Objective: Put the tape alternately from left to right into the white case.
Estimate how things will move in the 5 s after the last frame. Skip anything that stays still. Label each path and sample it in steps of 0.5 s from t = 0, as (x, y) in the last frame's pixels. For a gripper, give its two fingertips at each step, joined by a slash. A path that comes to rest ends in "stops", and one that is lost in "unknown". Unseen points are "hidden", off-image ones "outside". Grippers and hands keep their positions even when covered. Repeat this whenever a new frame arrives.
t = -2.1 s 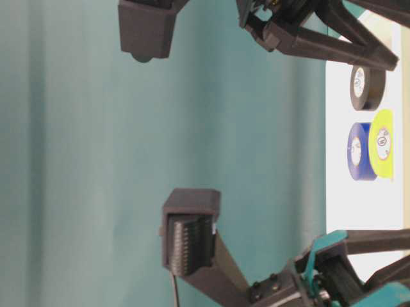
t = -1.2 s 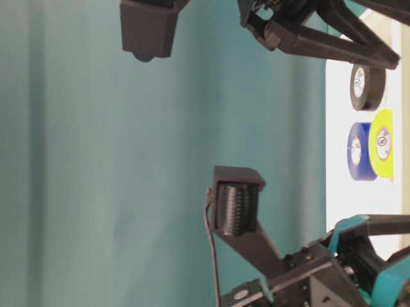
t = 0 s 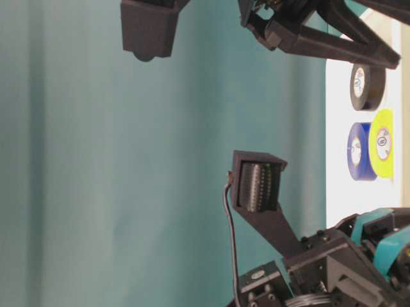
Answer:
teal tape roll: hidden hidden (379, 180) (351, 158) (351, 124) (352, 90) (363, 79) (377, 74) (391, 68) stops
left gripper: outside outside (380, 185)/(395, 188) (347, 157)/(373, 154) (349, 121)/(373, 117) (352, 86)/(373, 81) (356, 77)/(376, 72) (362, 74)/(379, 70) (366, 72)/(382, 68) (361, 109)/(388, 112) (356, 146)/(394, 156)
right gripper: (399, 61)/(409, 24) (401, 59)/(409, 21) (405, 55)/(409, 16) stops

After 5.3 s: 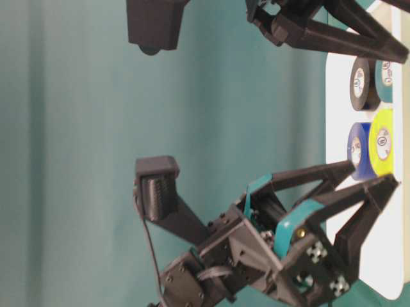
left gripper: (353, 166)/(397, 181) (389, 208)/(405, 233) (409, 235)/(409, 267) (409, 242)/(409, 274) (409, 243)/(409, 276) (409, 248)/(409, 281) (409, 248)/(409, 281) (409, 248)/(409, 281) (409, 248)/(409, 282) (409, 252)/(409, 287) (409, 253)/(409, 288)
right gripper: (407, 56)/(409, 17) (407, 56)/(409, 18) (407, 60)/(409, 21) (407, 67)/(409, 28) (409, 92)/(409, 58) (409, 114)/(409, 86) outside outside outside (409, 115)/(409, 106) (409, 130)/(409, 124)

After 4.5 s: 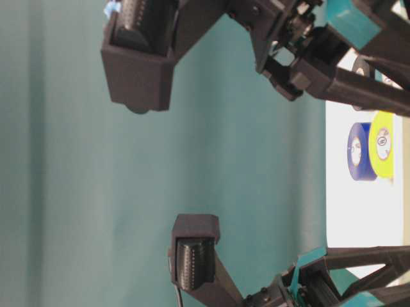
red tape roll: hidden (409, 127) (357, 168) (332, 199) (329, 209) (327, 215) (339, 215) (351, 214) (364, 210) stops
left gripper: (409, 252)/(409, 287) (409, 253)/(409, 288) (409, 254)/(409, 290) (409, 255)/(409, 292) (409, 256)/(409, 293) (409, 257)/(409, 295) (409, 258)/(409, 296) (409, 259)/(409, 297) (409, 259)/(409, 297) (409, 263)/(409, 301) (409, 265)/(409, 303)
right gripper: (409, 115)/(409, 106) (409, 129)/(409, 123) (344, 170)/(350, 166) (320, 200)/(326, 197) (318, 208)/(324, 205) (316, 215)/(323, 212) (322, 218)/(329, 214) (328, 221)/(334, 216) (332, 225)/(339, 219) (325, 211)/(350, 211) (343, 190)/(370, 185)

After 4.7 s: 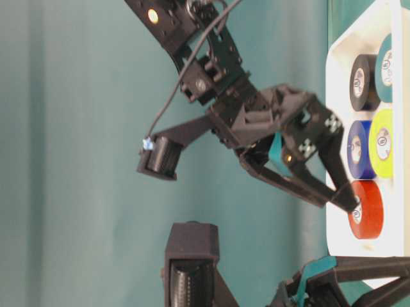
left gripper: (409, 265)/(409, 303) (409, 265)/(409, 303) (409, 265)/(409, 304) (409, 265)/(409, 304) (409, 283)/(409, 306) outside outside outside outside outside outside
right gripper: (322, 205)/(355, 208) (360, 179)/(382, 166) (398, 154)/(409, 125) (406, 132)/(409, 98) (409, 123)/(409, 86) stops

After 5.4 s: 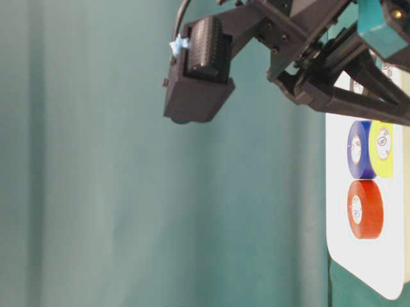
white tape roll: hidden (379, 285) (376, 253) (374, 219) (380, 218) (386, 218) stops
left gripper: outside (359, 281)/(370, 287) (360, 249)/(370, 251) (362, 217)/(370, 215) (361, 216)/(371, 214) (360, 214)/(371, 214) (354, 212)/(383, 219) (391, 225)/(405, 244) (391, 238)/(409, 261) (381, 252)/(409, 276) (360, 273)/(398, 294)
right gripper: (409, 122)/(409, 86) (409, 122)/(409, 86) (409, 122)/(409, 86) (409, 122)/(409, 86) (409, 122)/(409, 86) (409, 122)/(409, 86) (409, 122)/(409, 86) (409, 122)/(409, 85) (399, 113)/(409, 78) (385, 101)/(409, 69) (360, 90)/(396, 62)

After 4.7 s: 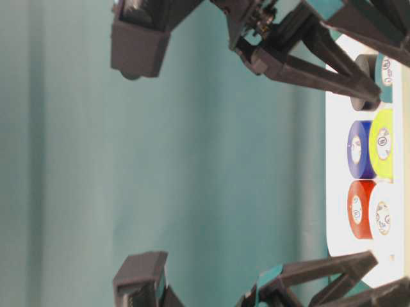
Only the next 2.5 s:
left gripper: (376, 258)/(409, 283) (348, 286)/(388, 303) outside outside outside outside
right gripper: (379, 96)/(409, 65) (345, 85)/(386, 60) (328, 58)/(363, 36) (315, 27)/(340, 7) outside outside

